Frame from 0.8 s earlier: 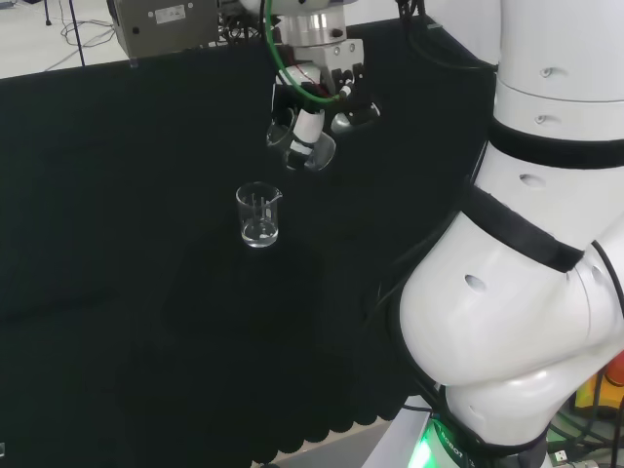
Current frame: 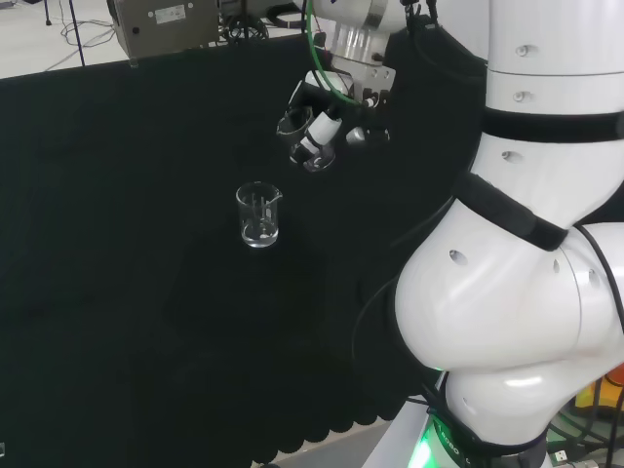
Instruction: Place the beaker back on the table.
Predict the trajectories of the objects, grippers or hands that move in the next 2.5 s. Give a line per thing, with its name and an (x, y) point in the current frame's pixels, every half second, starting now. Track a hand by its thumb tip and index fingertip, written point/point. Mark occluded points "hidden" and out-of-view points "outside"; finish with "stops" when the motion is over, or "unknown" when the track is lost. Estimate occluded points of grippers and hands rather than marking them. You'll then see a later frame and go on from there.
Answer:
clear glass beaker: (306, 139) (301, 142) (293, 154) (292, 155) stops
robot hand: (288, 126)/(296, 158) (285, 128)/(293, 159) (279, 139)/(286, 170) stops

